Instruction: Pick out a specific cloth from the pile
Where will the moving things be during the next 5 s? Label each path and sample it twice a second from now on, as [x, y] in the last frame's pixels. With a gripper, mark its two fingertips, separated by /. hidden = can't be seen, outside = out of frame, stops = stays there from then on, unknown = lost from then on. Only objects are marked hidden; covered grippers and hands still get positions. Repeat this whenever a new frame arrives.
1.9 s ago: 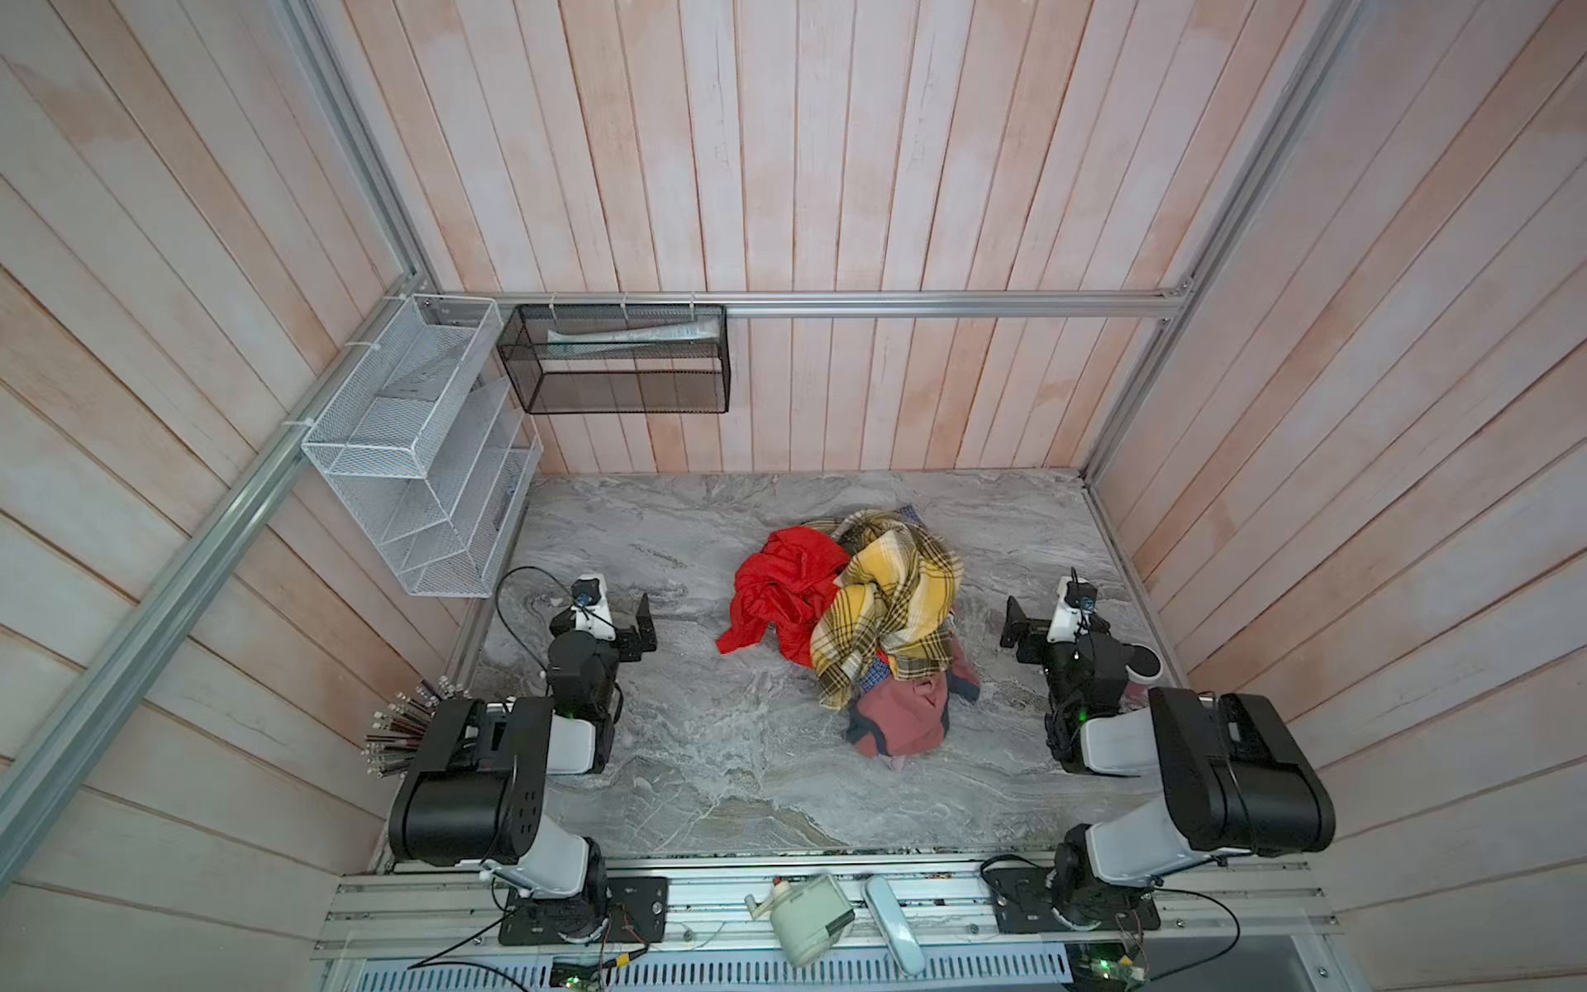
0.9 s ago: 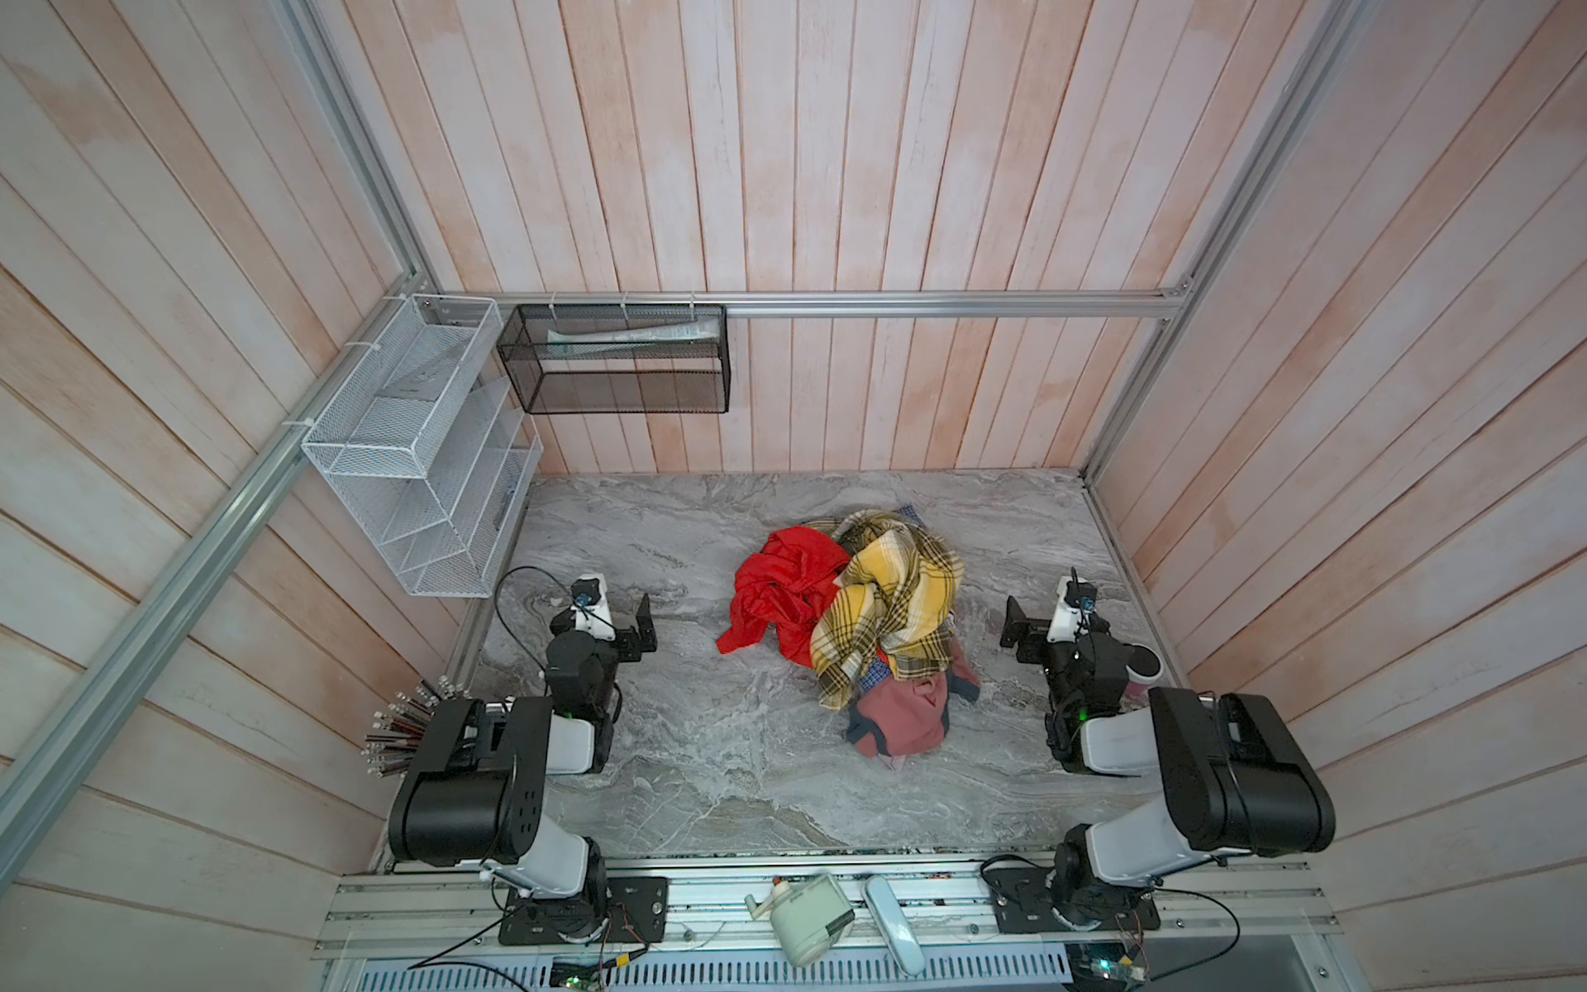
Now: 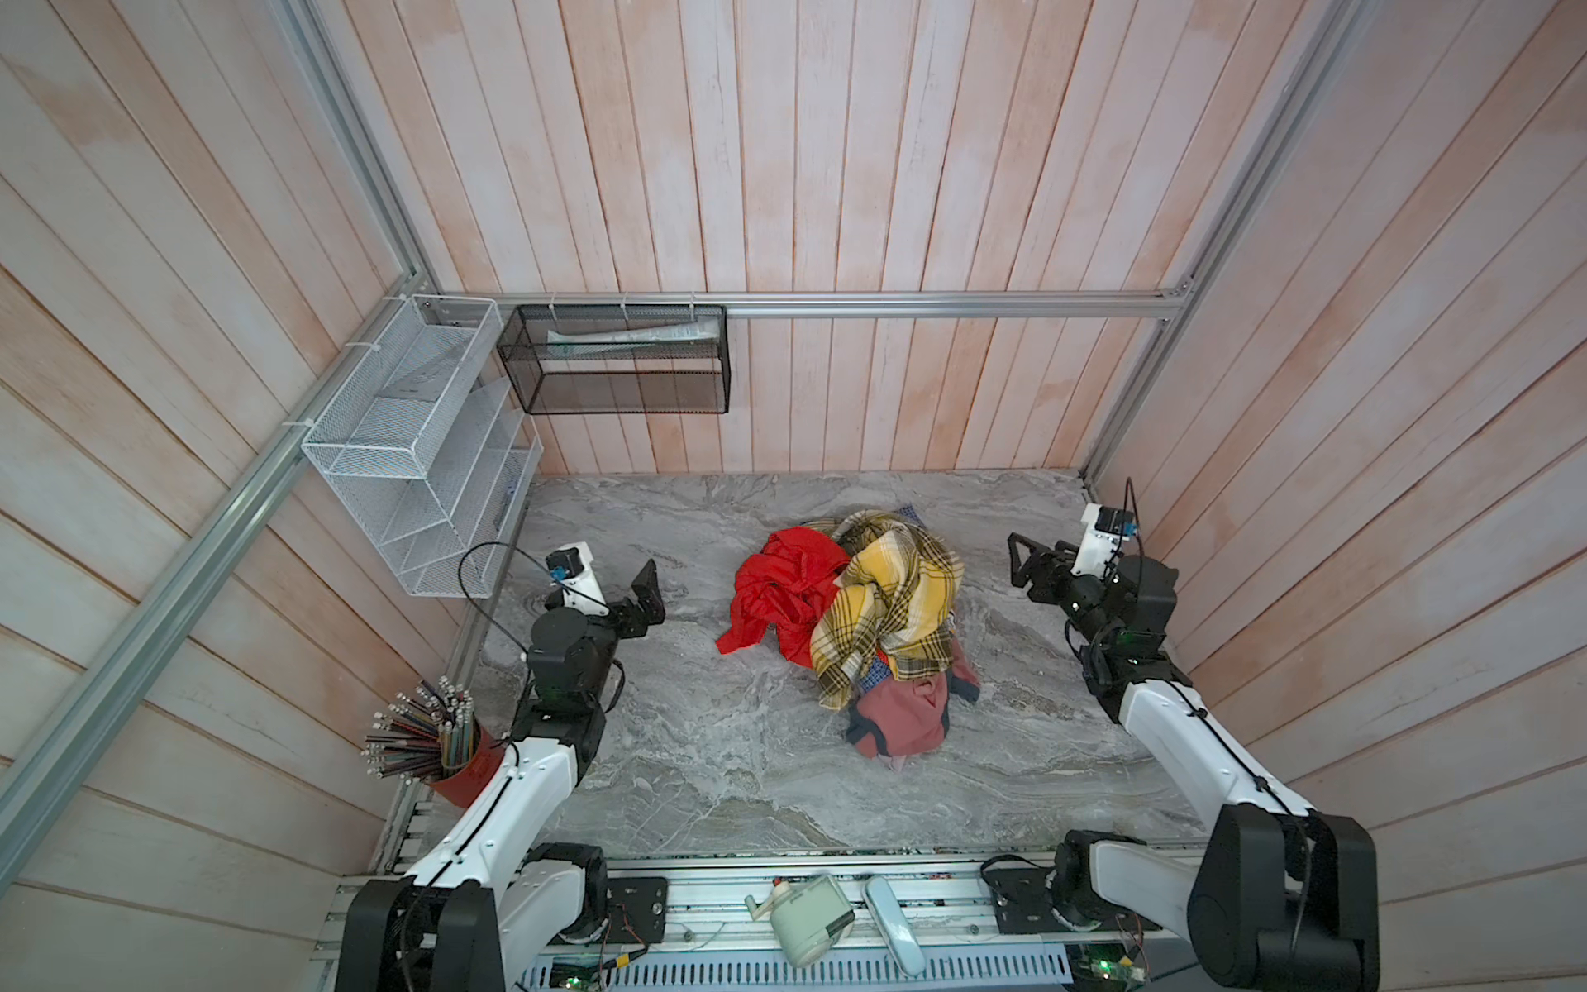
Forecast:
yellow plaid cloth: [888, 603] [888, 603] [888, 603] [888, 603] [888, 603] [888, 597] [888, 578] stops
robot's left gripper: [591, 572]/[652, 563] [640, 586]/[698, 585] [651, 594]/[709, 595] [651, 584]/[709, 583] [647, 587]/[707, 585] [644, 593]/[703, 589] [643, 592]/[702, 589] [644, 594]/[703, 591] [648, 596]/[706, 593] [658, 603]/[715, 601] [669, 604]/[726, 606]
robot's right gripper: [1012, 537]/[1055, 544] [957, 637]/[984, 650] [957, 634]/[980, 642] [899, 654]/[923, 642] [870, 693]/[889, 673] [867, 664]/[868, 662] [857, 606]/[859, 605] [862, 564]/[864, 562] [884, 584]/[885, 583] [879, 606]/[900, 599] [853, 621]/[899, 599]

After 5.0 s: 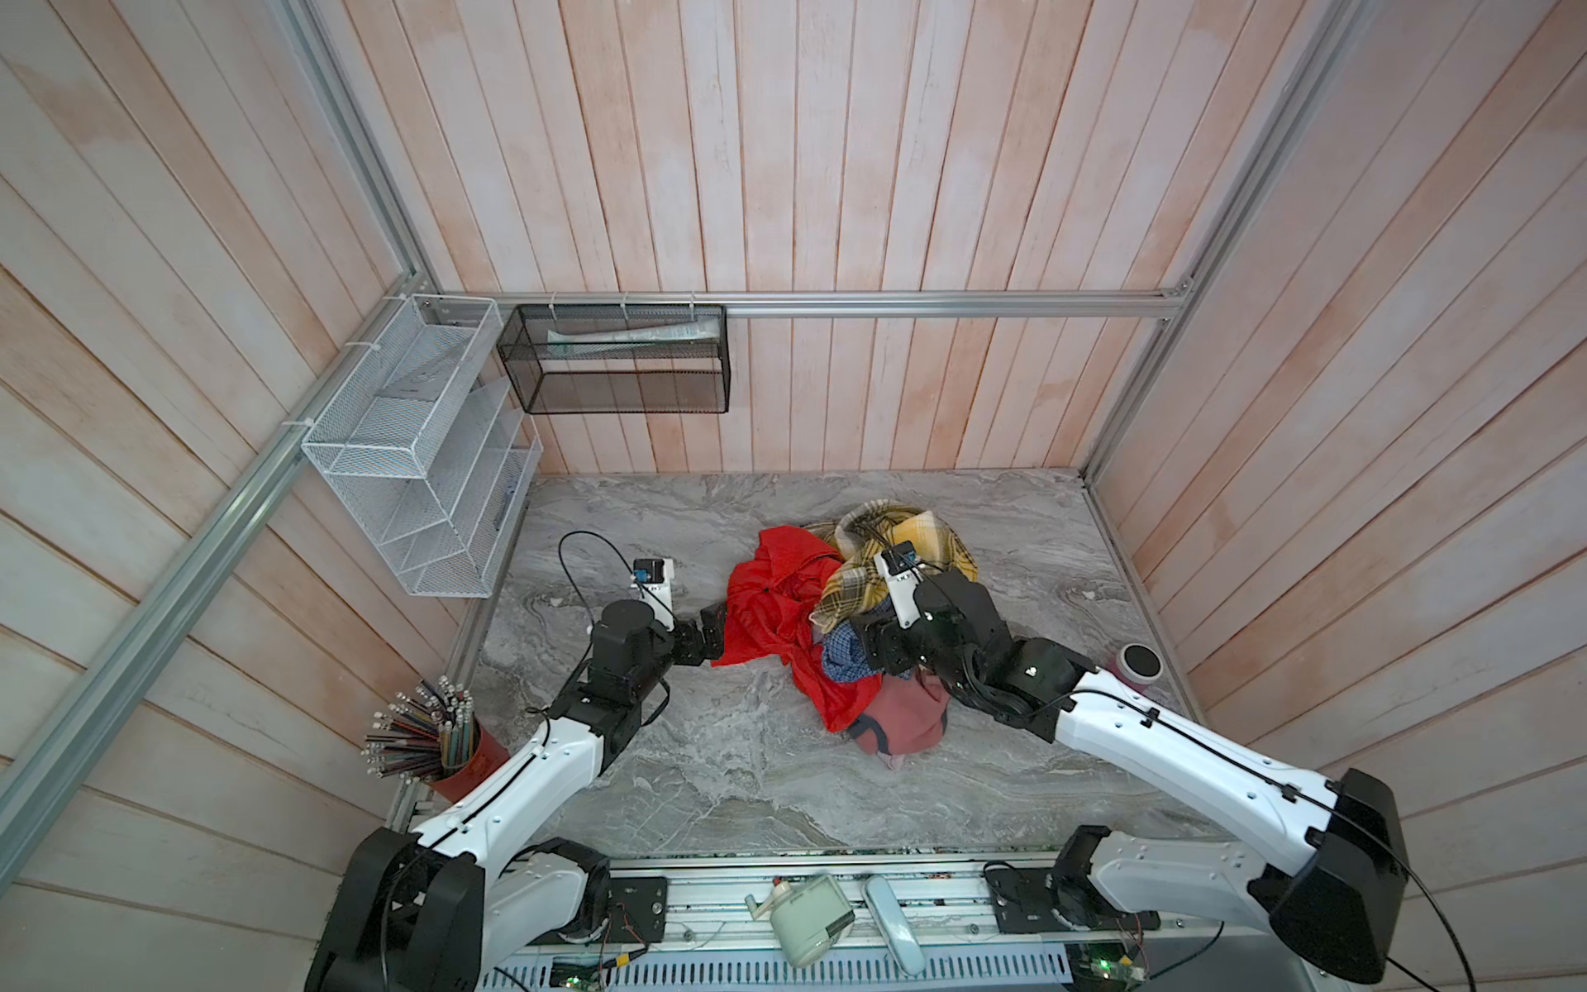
blue checked cloth: [865, 640] [869, 639] [875, 631] [886, 604] [892, 583] [896, 561] [878, 541] [843, 601] [820, 650] [816, 664] [814, 667]
red cloth: [789, 622] [789, 622] [790, 624] [800, 634] [795, 631] [787, 631] [757, 654] [742, 669] stops
yellow plaid cloth: [898, 573] [896, 573] [902, 572] [917, 566] [925, 559] [931, 550] [921, 534] [910, 560] [894, 569] stops
robot's left gripper: [669, 604]/[726, 606] [791, 642]/[835, 665] [853, 628]/[857, 630] [863, 551]/[865, 551] [890, 475]/[892, 476] [907, 463]/[909, 464] [913, 401]/[916, 403] [868, 506]/[870, 507] [786, 585]/[812, 592] [735, 599]/[792, 612] [748, 630]/[799, 647]
robot's right gripper: [853, 621]/[899, 599] [906, 592]/[957, 582] [932, 580]/[983, 574] [938, 570]/[989, 565] [924, 580]/[972, 574] [925, 579]/[973, 573] [922, 581]/[969, 576] [922, 582]/[968, 575] [922, 587]/[967, 580] [920, 574]/[964, 566] [932, 565]/[980, 557]

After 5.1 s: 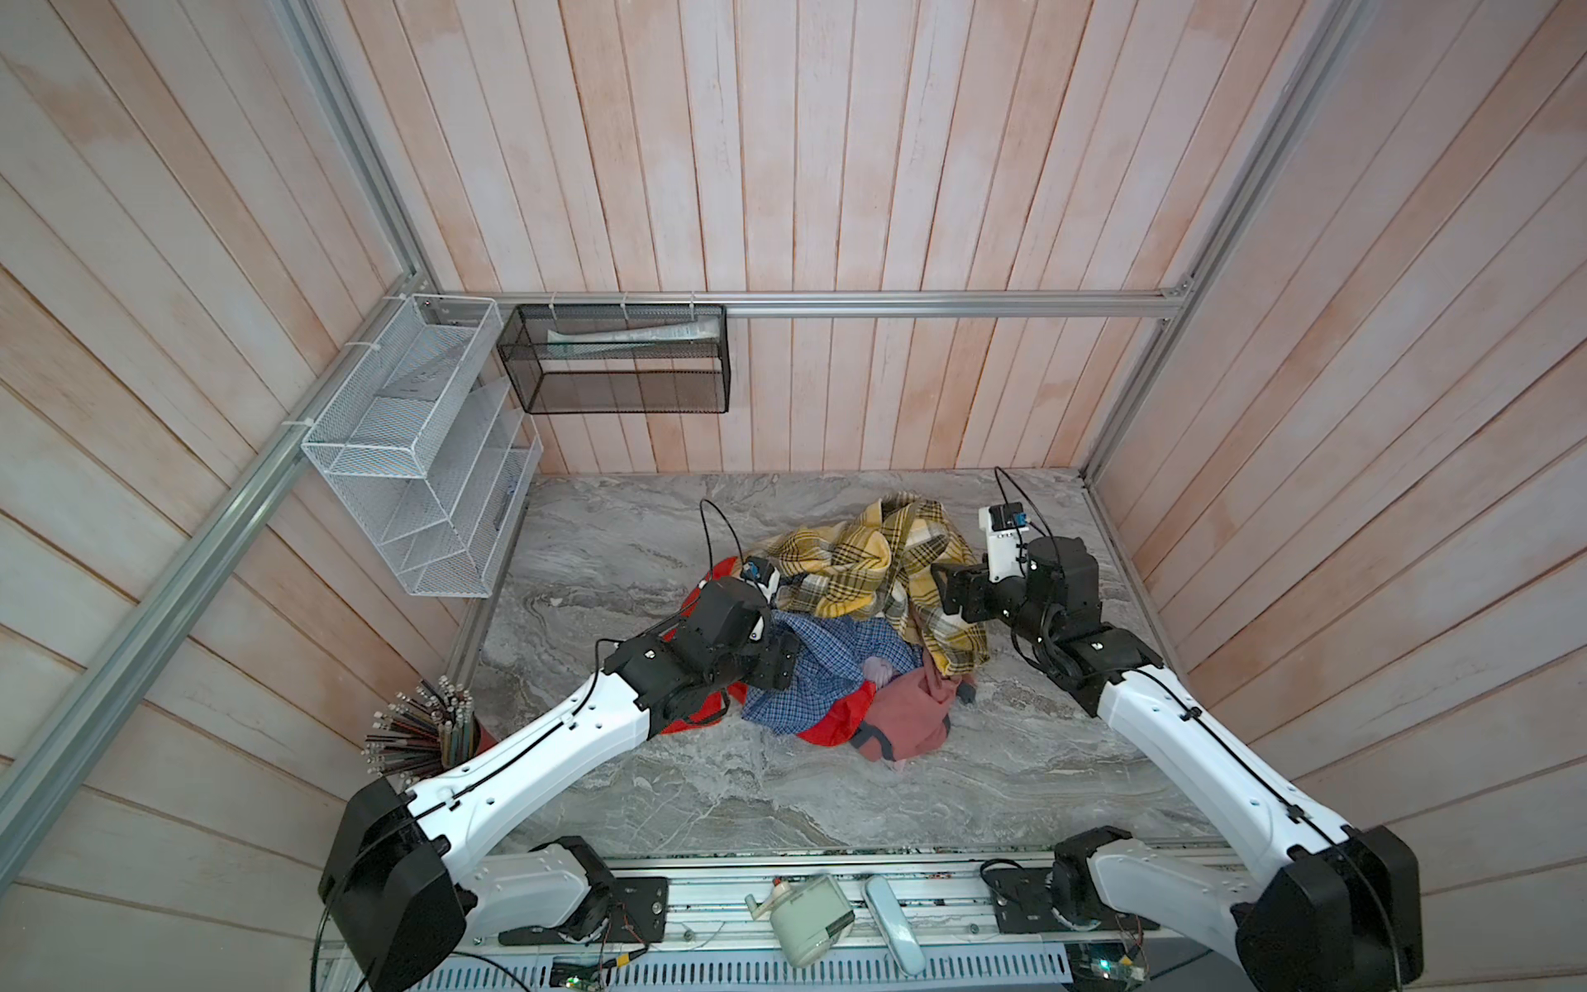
blue checked cloth: [813, 667] [819, 630] [828, 584] [823, 542] [818, 514] [793, 501] [758, 510] [737, 518] [758, 530] [755, 528] [751, 558]
yellow plaid cloth: [885, 570] [895, 568] [909, 566] [953, 593] [975, 602] [978, 597] [981, 595] [978, 603] [964, 605] stops
dusty pink cloth with grey trim: [910, 707] [911, 705] [912, 702] [920, 691] [923, 687] stops
robot's left gripper: [747, 631]/[799, 648] [790, 629]/[791, 629] [798, 494]/[799, 495] [790, 390]/[792, 391] [794, 325]/[796, 326] [810, 234]/[813, 235] [813, 208]/[815, 210] [770, 262]/[772, 263] [759, 309]/[760, 310] [731, 403]/[771, 416] [706, 523]/[758, 541]
robot's right gripper: [932, 567]/[981, 559] [938, 565]/[988, 557] [929, 557]/[980, 545] [918, 540]/[967, 521] [909, 557]/[957, 537] [875, 570]/[921, 530] [784, 613]/[814, 558] [738, 536]/[743, 524] [767, 495]/[768, 494] [768, 438]/[768, 437] [743, 439]/[744, 438]

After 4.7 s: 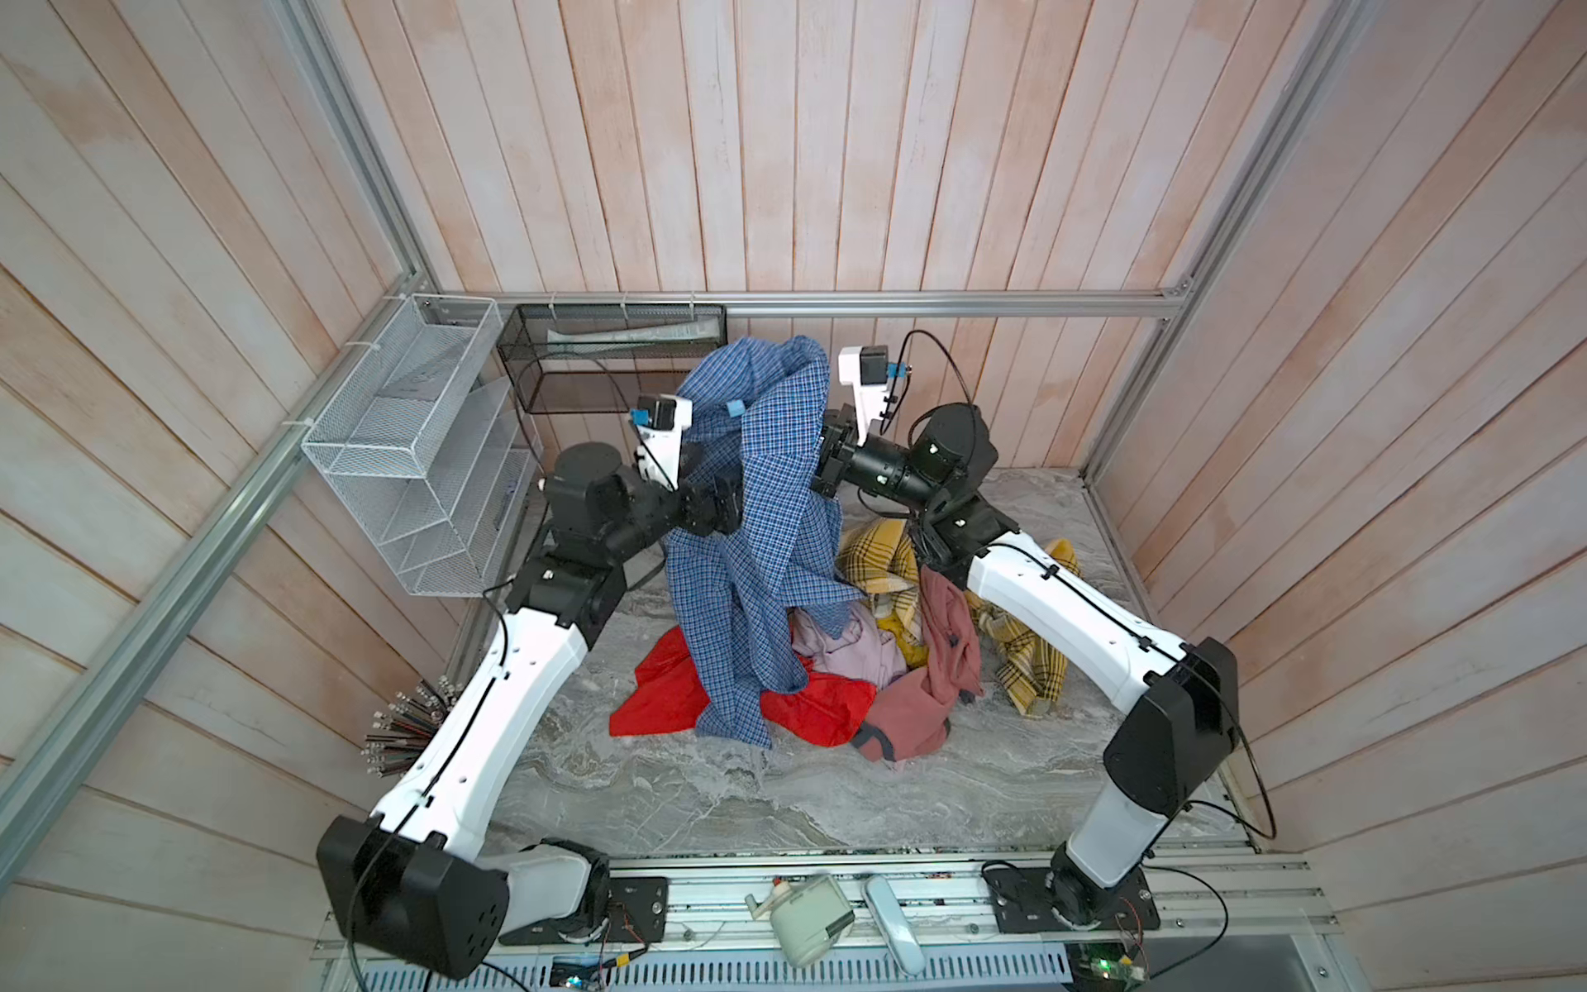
blue checked cloth: [751, 526] [751, 580] [760, 606] [765, 593] [707, 512] [593, 417] [541, 401] [595, 513] [608, 579] stops
robot's left gripper: [707, 451]/[762, 471] [710, 548]/[759, 560] [732, 564]/[775, 567] [774, 529]/[775, 530] [645, 356]/[647, 356] [511, 222]/[513, 222] [494, 251]/[496, 251] [594, 468]/[596, 468] [582, 510]/[584, 509] [559, 521]/[560, 521] [552, 523]/[553, 522]
robot's right gripper: [761, 421]/[762, 420] [726, 458]/[726, 457] [731, 484]/[732, 483] [744, 490]/[745, 489] [754, 490]/[793, 463] [770, 500]/[819, 475] [802, 532]/[852, 510] [794, 550]/[841, 525] [703, 650]/[743, 605] [670, 699]/[696, 650] [697, 670]/[698, 668]

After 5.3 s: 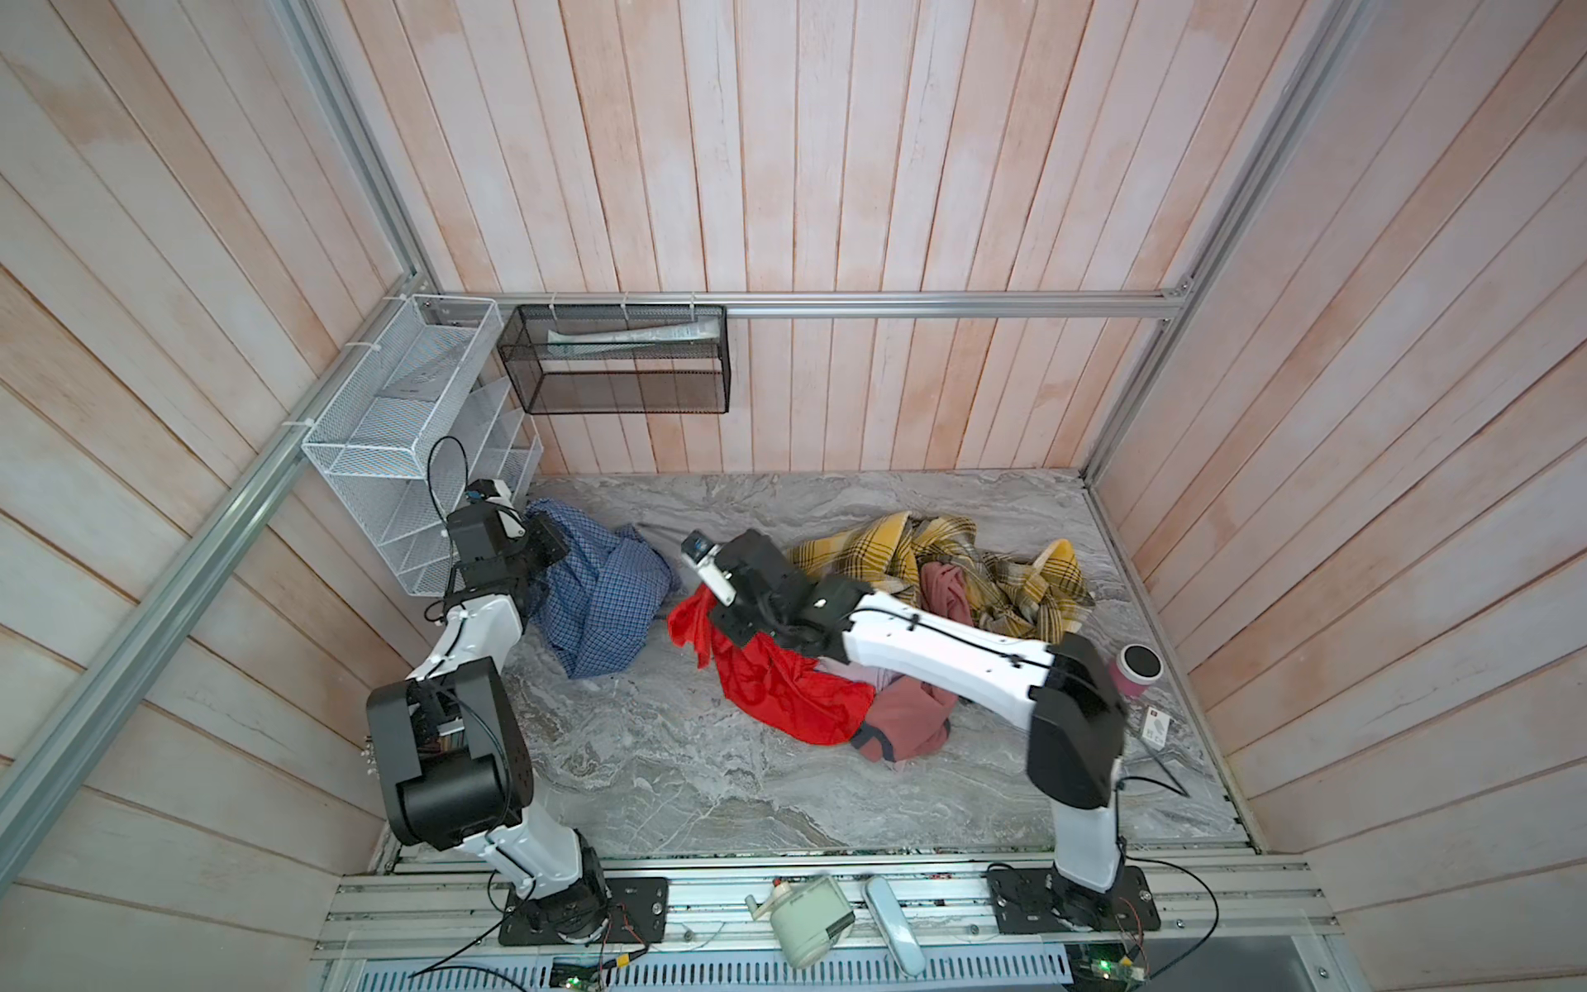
blue checked cloth: [598, 588] [620, 600] [620, 600] [622, 601] [630, 603] [627, 603] [615, 593] [598, 564] stops
red cloth: [774, 665] [793, 650] [840, 637] [891, 635] [880, 650] stops
robot's left gripper: [555, 524]/[556, 523] [582, 538]/[584, 537] [580, 542]/[581, 541] [585, 543]/[586, 542] [601, 585]/[624, 572] [567, 553]/[612, 532] [657, 650]/[696, 641] [661, 594]/[676, 589] [653, 603]/[699, 589] [588, 611]/[649, 600] [566, 625]/[626, 613]
robot's right gripper: [718, 591]/[720, 589] [898, 573]/[900, 572] [995, 461]/[998, 460] [982, 586]/[984, 585] [969, 620]/[1032, 617] [995, 583]/[1061, 585] [1009, 571]/[1074, 575] [1006, 617]/[1070, 623] [1021, 617]/[1086, 626] [1017, 616]/[1081, 624] [1010, 603]/[1070, 608]

